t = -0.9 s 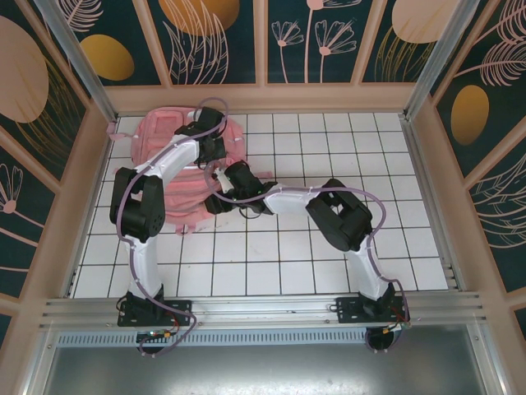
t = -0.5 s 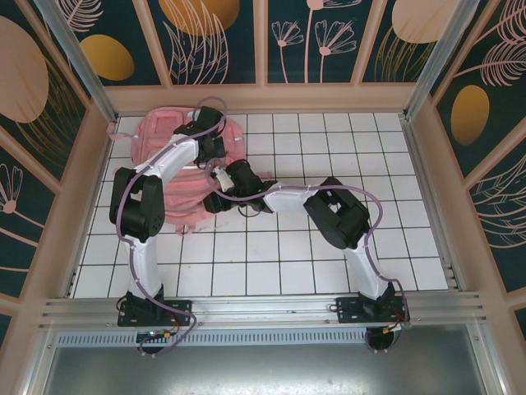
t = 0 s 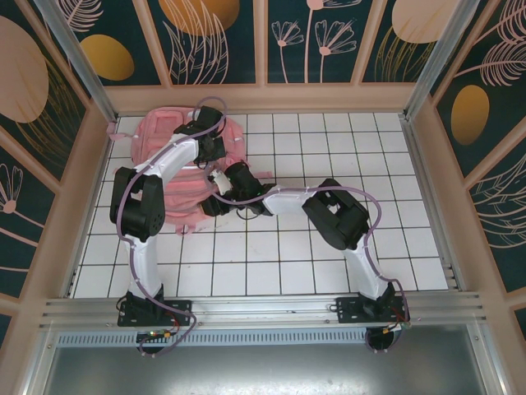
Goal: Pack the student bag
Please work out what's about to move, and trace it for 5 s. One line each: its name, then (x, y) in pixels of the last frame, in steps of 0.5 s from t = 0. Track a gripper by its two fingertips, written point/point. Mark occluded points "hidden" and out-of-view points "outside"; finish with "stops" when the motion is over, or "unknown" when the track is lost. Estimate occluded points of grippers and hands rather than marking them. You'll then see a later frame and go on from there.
robot's left gripper: (212, 155)/(212, 155) (212, 155)/(212, 155) (212, 155)/(212, 155) (212, 155)/(212, 155) (212, 155)/(212, 155) (212, 155)/(212, 155) (213, 155)/(213, 155) (192, 166)/(203, 161) (200, 218)/(206, 203) (200, 199)/(203, 185) (200, 206)/(204, 189)
robot's right gripper: (202, 208)/(208, 204) (200, 207)/(209, 202) (202, 204)/(208, 201) (199, 207)/(203, 204) (196, 210)/(200, 207) (197, 210)/(198, 209) (218, 204)/(219, 204) stops

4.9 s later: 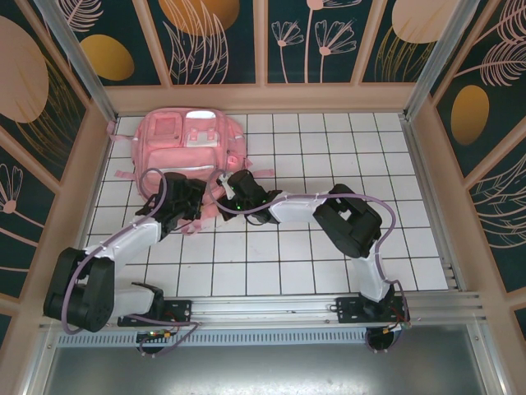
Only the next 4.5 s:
pink backpack: (188, 164) (188, 164) (187, 164) (187, 165) (192, 167) (201, 169) (205, 169) stops
robot's left gripper: (201, 204)/(204, 187) (202, 214)/(204, 198) (195, 203)/(195, 202) (187, 203)/(187, 203) (204, 201)/(204, 201) (244, 188)/(245, 187) (199, 150)/(222, 133) (123, 184)/(150, 170) (125, 188)/(152, 176) (135, 183)/(164, 176)
robot's right gripper: (219, 204)/(219, 204) (219, 204)/(219, 204) (225, 198)/(226, 198) (251, 169)/(252, 168) (293, 159)/(294, 159) (312, 155)/(312, 155) (318, 144)/(340, 149) (346, 156)/(372, 165) (360, 159)/(388, 166) (360, 175)/(388, 182)

